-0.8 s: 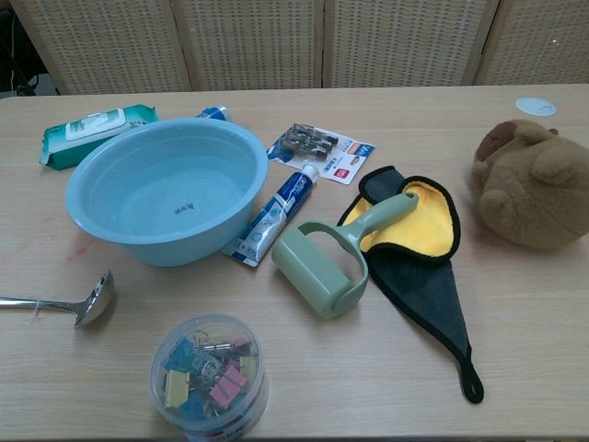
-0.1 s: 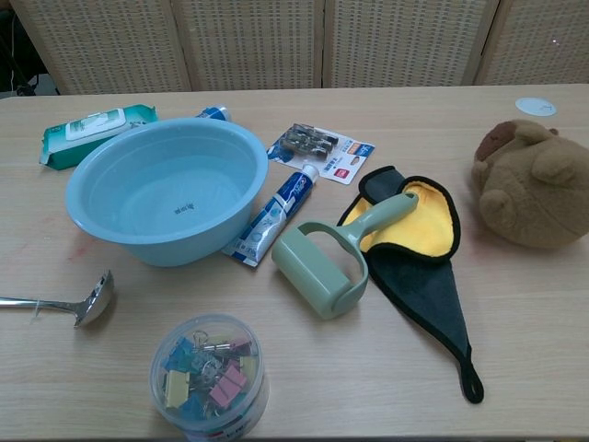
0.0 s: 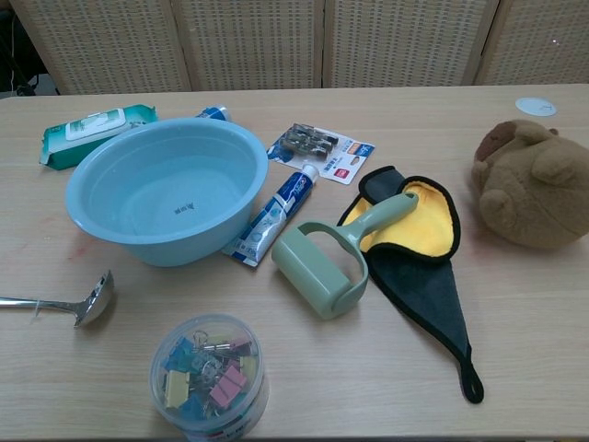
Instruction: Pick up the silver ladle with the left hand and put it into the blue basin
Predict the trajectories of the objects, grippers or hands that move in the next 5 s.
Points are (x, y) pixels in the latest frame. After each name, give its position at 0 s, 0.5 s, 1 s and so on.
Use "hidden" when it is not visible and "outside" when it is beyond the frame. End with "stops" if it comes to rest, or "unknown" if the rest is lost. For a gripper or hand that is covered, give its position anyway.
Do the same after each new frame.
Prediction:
silver ladle: (39, 302) (39, 302) (39, 302) (39, 302) (39, 302) (40, 301) (42, 297) (24, 265) (12, 186) (60, 116) (136, 110)
robot's left hand: outside outside outside outside outside outside outside outside outside outside (48, 53)

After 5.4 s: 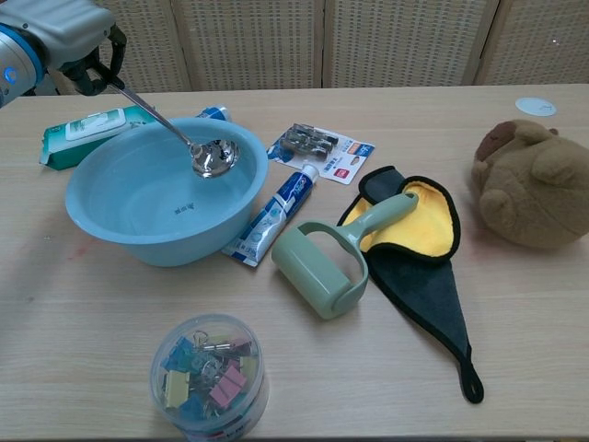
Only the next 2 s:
silver ladle: (171, 128) (180, 138) (184, 148) (189, 165) (172, 157)
robot's left hand: (96, 73) (114, 80) (126, 88) (138, 108) (103, 87)

